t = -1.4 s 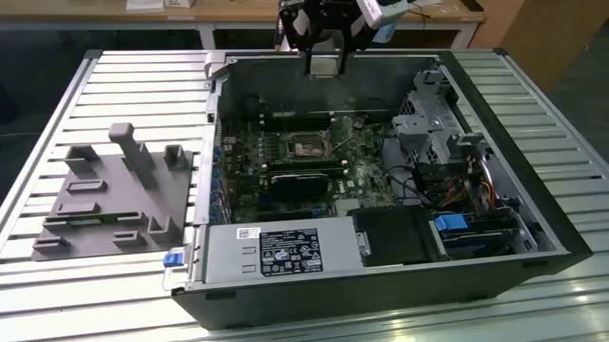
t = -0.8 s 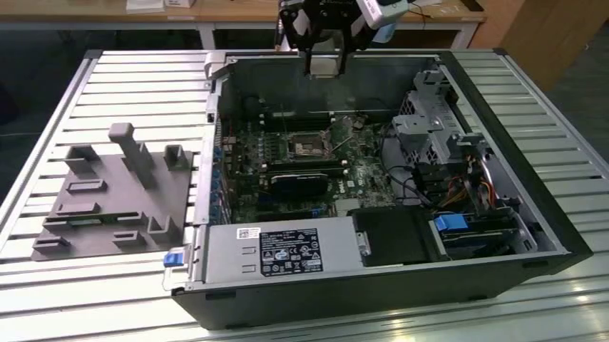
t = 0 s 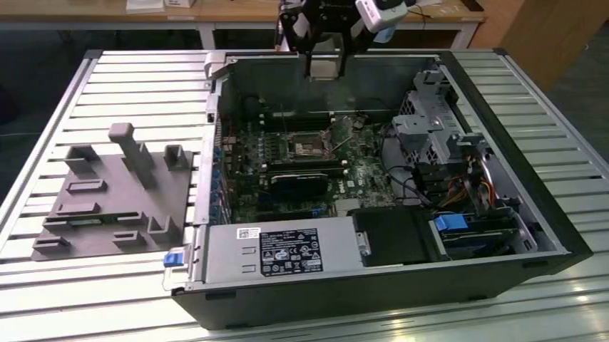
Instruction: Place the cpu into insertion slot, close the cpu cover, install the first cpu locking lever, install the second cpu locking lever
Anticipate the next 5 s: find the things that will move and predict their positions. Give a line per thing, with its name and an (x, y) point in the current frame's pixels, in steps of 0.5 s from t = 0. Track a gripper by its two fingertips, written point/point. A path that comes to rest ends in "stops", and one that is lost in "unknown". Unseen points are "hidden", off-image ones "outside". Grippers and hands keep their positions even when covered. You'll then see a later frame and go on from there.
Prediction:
square silver CPU: (324, 68) (323, 73) (323, 77) (322, 82) (322, 87) (321, 91) (319, 95) (318, 100) (317, 103) (317, 106) (316, 109)
gripper: (336, 81)/(310, 81) (336, 84)/(309, 84) (335, 89)/(309, 89) (335, 93)/(309, 94) (334, 98)/(308, 98) (333, 101)/(308, 102) (332, 105)/(307, 105) (331, 109)/(306, 109) (329, 113)/(305, 113) (327, 117)/(303, 117) (327, 119)/(303, 119)

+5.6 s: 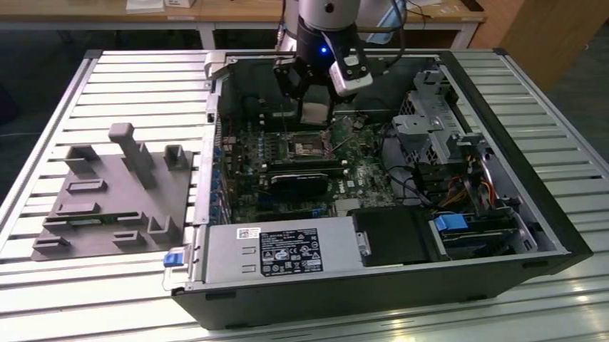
gripper: (328, 122)/(303, 119) (328, 123)/(304, 119) (329, 124)/(305, 119) (329, 126)/(306, 119) (329, 127)/(307, 119) (329, 128)/(308, 119) (329, 130)/(309, 119) (329, 131)/(310, 119) stops

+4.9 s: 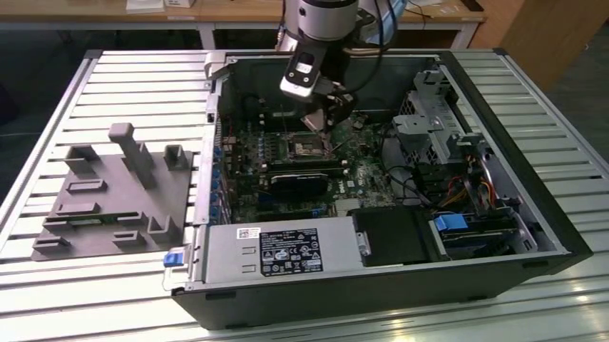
square silver CPU: (316, 120) (316, 120) (316, 121) (316, 123) (315, 124) (315, 126) (314, 128) (313, 130) (312, 132) stops
gripper: (328, 135)/(314, 120) (328, 136)/(315, 121) (327, 137)/(316, 121) (326, 139)/(317, 122) (325, 141)/(318, 123) (324, 143)/(319, 125) (321, 144)/(317, 127) (319, 147)/(315, 129) (318, 149)/(314, 132) stops

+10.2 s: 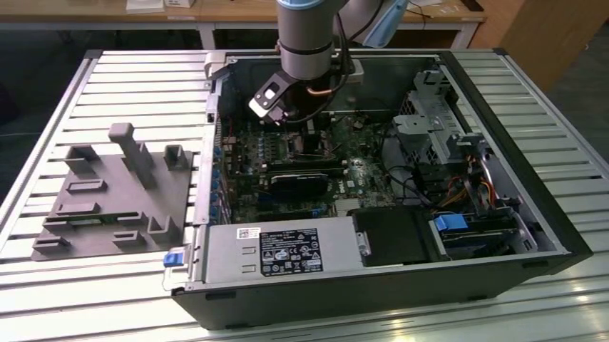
gripper: (310, 158)/(307, 141) (310, 158)/(308, 142) (310, 158)/(308, 142) (310, 158)/(308, 142) (310, 158)/(308, 142) (311, 159)/(307, 140) (311, 159)/(308, 140) (311, 155)/(308, 136) (312, 150)/(308, 131) stops

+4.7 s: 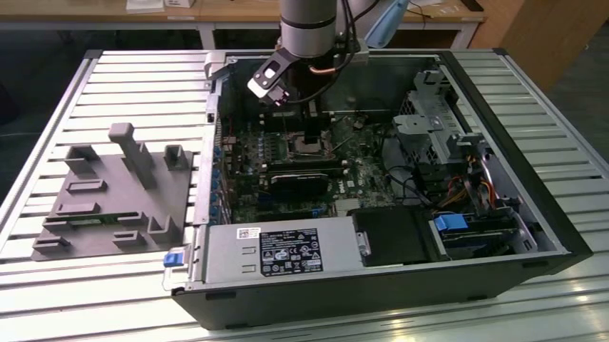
gripper: (312, 147)/(308, 127) (312, 147)/(308, 127) (311, 144)/(309, 131) (311, 141)/(310, 135) (310, 138)/(310, 138) (310, 138)/(310, 137) (311, 134)/(311, 134) stops

